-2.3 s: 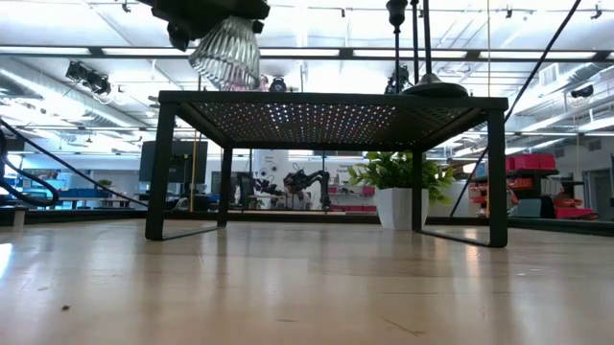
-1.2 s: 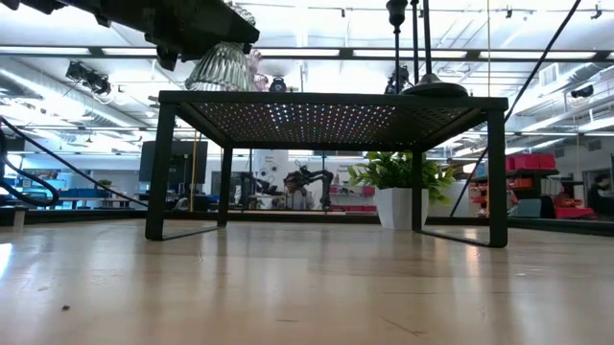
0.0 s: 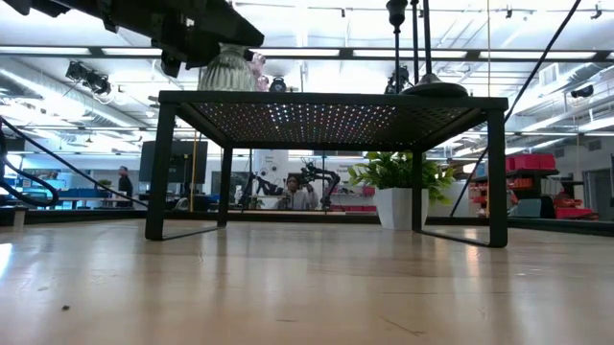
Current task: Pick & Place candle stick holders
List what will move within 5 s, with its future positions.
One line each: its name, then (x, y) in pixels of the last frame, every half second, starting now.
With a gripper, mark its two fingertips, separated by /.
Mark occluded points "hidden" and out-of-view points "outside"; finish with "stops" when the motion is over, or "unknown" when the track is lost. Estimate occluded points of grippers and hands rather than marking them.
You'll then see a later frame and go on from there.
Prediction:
clear ribbed glass candle holder: (230, 62) (229, 60) (230, 38) (232, 53) (227, 56) stops
robot's left gripper: (254, 55)/(263, 41) (253, 52)/(262, 38) (251, 23)/(259, 4) (254, 36)/(262, 18) (251, 43)/(264, 22) (256, 14)/outside outside (212, 6)/outside (188, 55)/(184, 47) (176, 68)/(174, 56) (177, 90)/(175, 78)
robot's right gripper: outside outside outside outside outside outside outside outside (513, 13)/(504, 29) (505, 35)/(501, 46) (500, 65)/(499, 75)

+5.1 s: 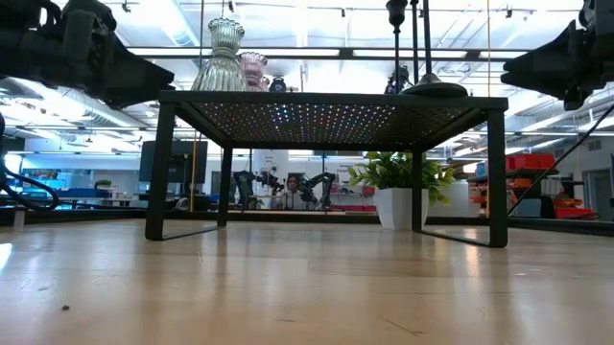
robot's left gripper: (177, 90)/(175, 79) (177, 90)/(175, 78) (177, 90)/(175, 78) (177, 90)/(175, 78) (177, 90)/(175, 78) (177, 90)/(175, 78) (177, 90)/(175, 78) (177, 90)/(175, 78) (171, 110)/(168, 102) (165, 98)/(169, 86) (159, 106)/(170, 98)
robot's right gripper: (500, 68)/(500, 77) (500, 68)/(500, 78) (500, 68)/(500, 78) (500, 68)/(500, 78) (500, 68)/(500, 78) (500, 68)/(500, 78) (500, 68)/(500, 78) (500, 64)/(499, 74) (500, 62)/(500, 74) (500, 107)/(501, 108) (492, 124)/(499, 123)

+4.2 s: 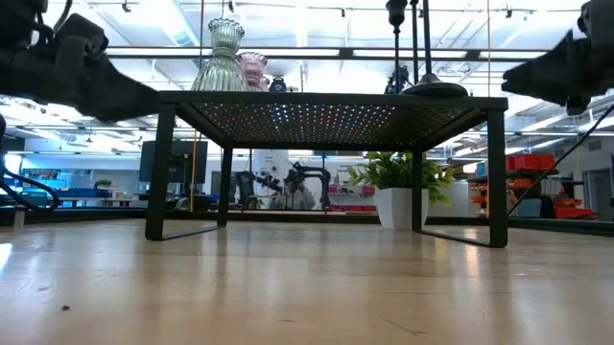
robot's left gripper: (167, 111)/(165, 103) (163, 102)/(171, 93) (157, 108)/(169, 100) (152, 111)/(166, 105) stops
robot's right gripper: (499, 75)/(500, 84) (495, 117)/(498, 116) (493, 126)/(501, 124) stops

